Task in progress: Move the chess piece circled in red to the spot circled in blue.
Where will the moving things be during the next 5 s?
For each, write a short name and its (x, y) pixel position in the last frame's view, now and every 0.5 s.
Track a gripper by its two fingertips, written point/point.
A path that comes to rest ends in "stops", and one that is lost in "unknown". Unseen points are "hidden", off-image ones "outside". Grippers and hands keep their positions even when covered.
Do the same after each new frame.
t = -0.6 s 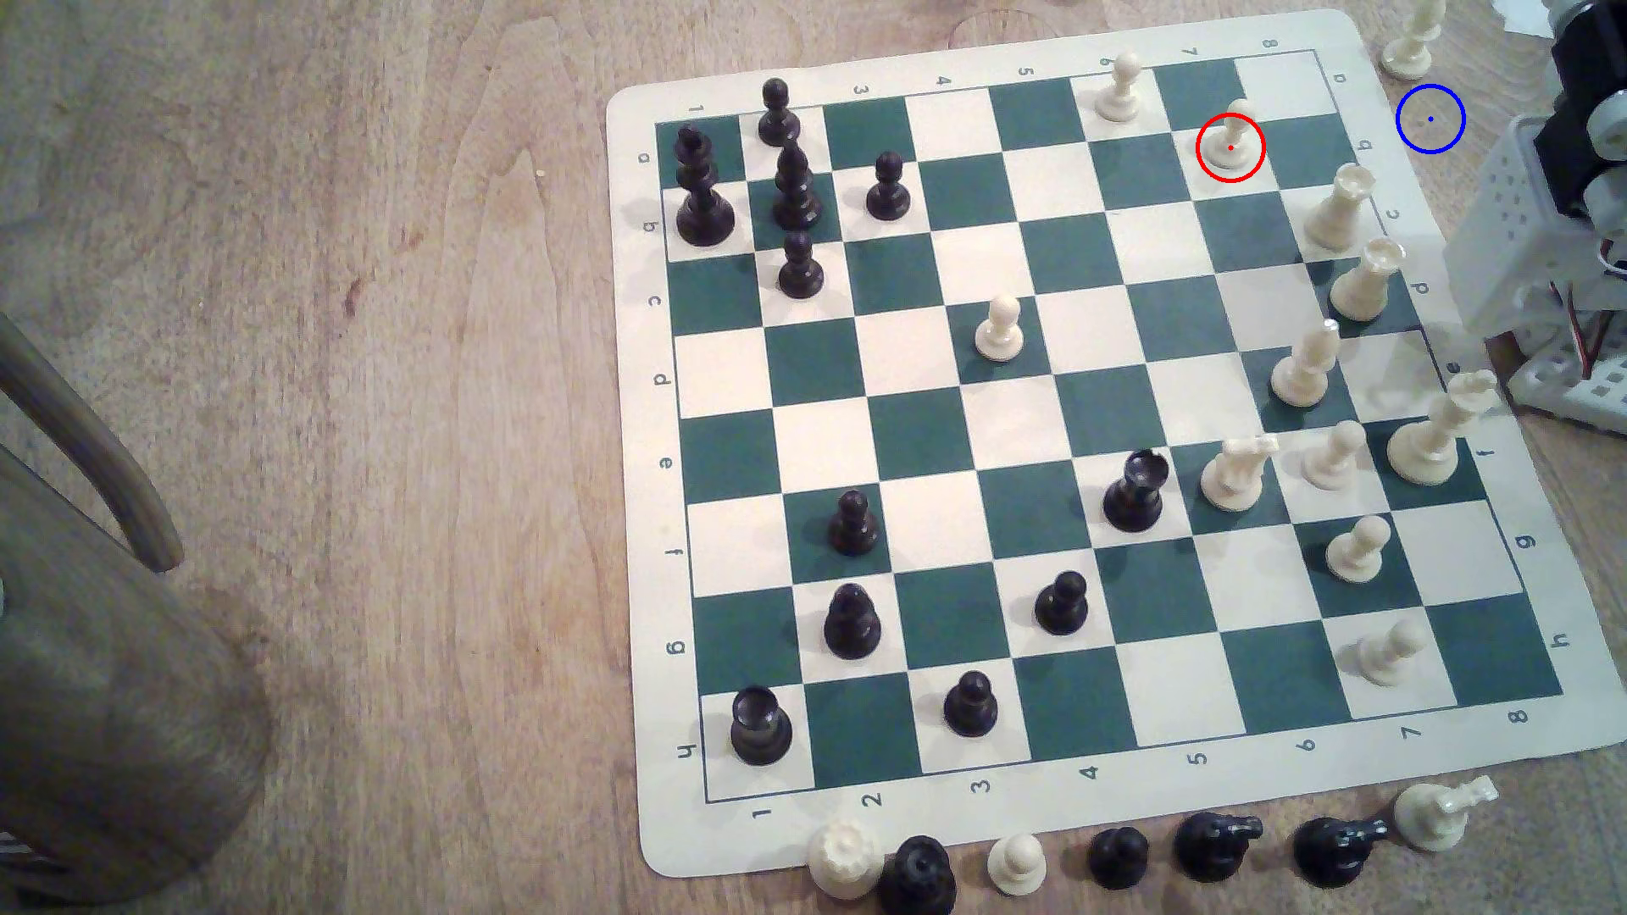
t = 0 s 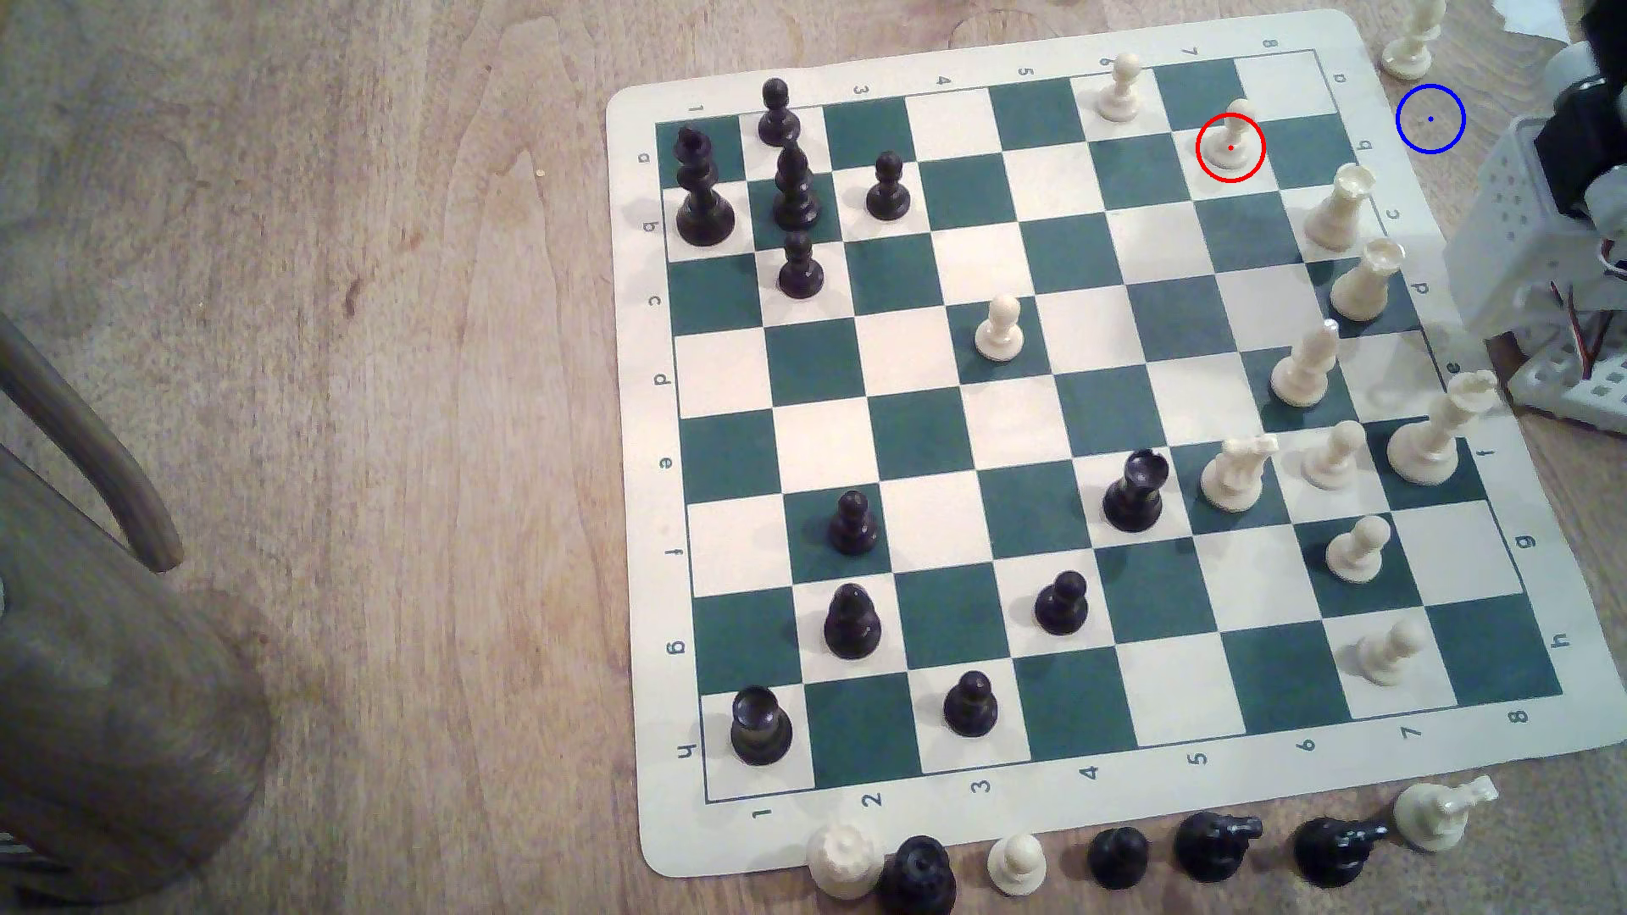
white pawn: (1230, 135) (1230, 135) (1230, 135) (1230, 135) (1230, 135) (1230, 135) (1230, 135) (1230, 135) (1230, 135) (1233, 132) (1286, 97)
gripper: outside outside outside (1142, 16)/outside (1186, 9)/outside (1231, 92)/(1250, 60) (1233, 136)/(1251, 104) (1242, 159)/(1258, 130) (1215, 146)/(1231, 119) (1215, 144)/(1221, 134) (1269, 106)/(1275, 97)

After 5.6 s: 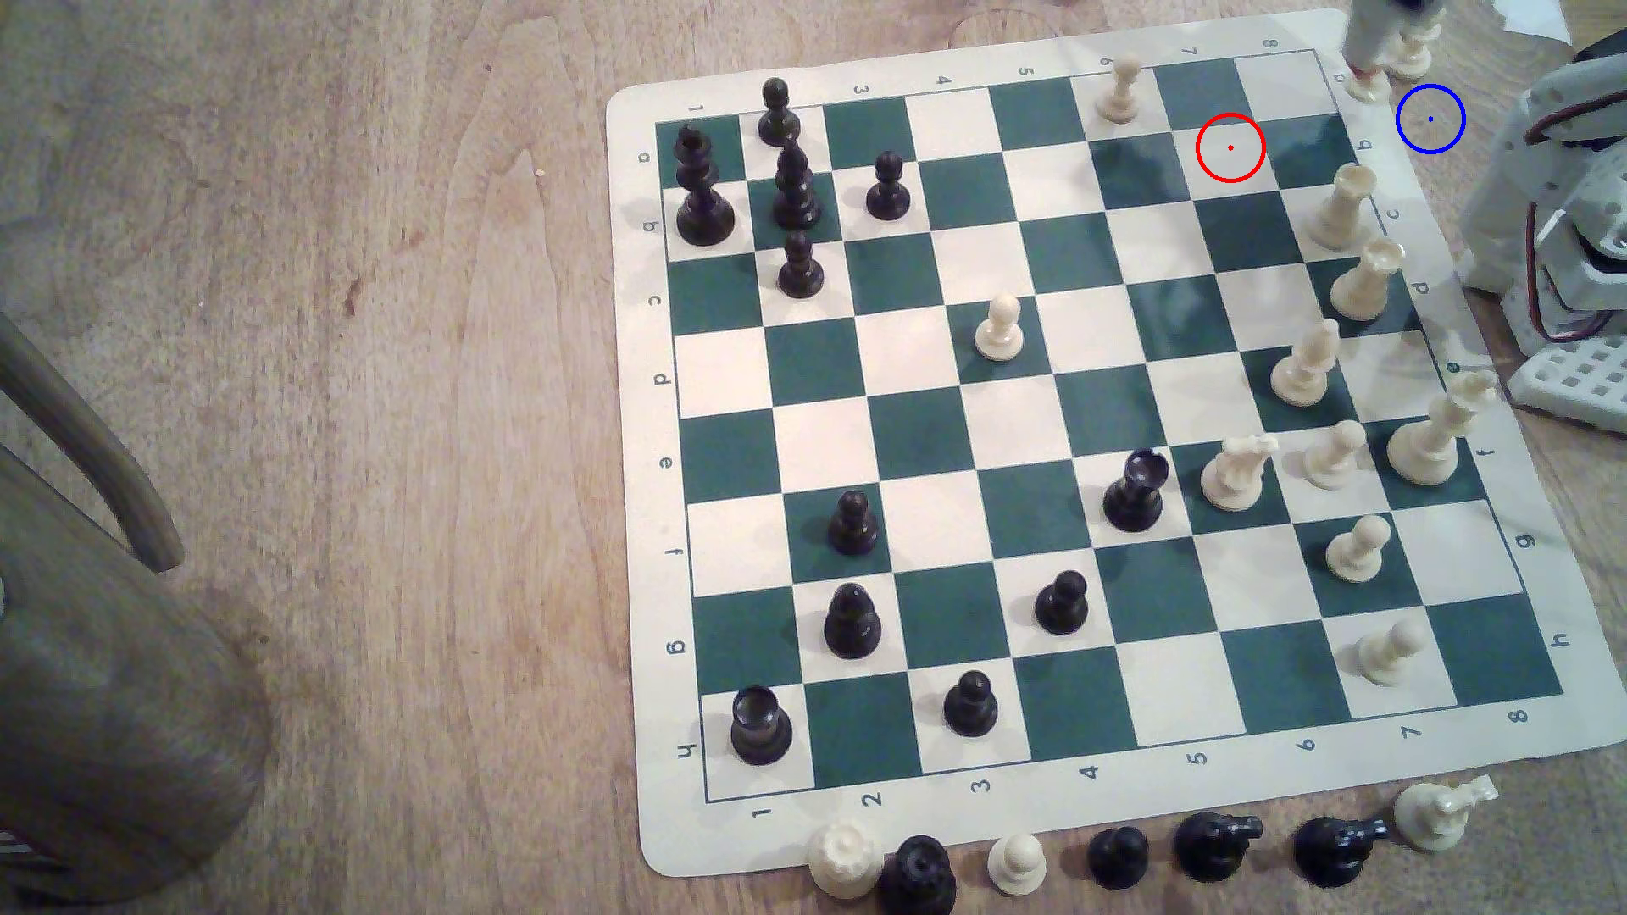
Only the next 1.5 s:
white pawn: (1370, 69) (1401, 87) (1424, 102) (1426, 104)
gripper: (1351, 82)/(1358, 75) (1381, 97)/(1388, 89) (1397, 87)/(1404, 79) (1397, 79)/(1404, 70)

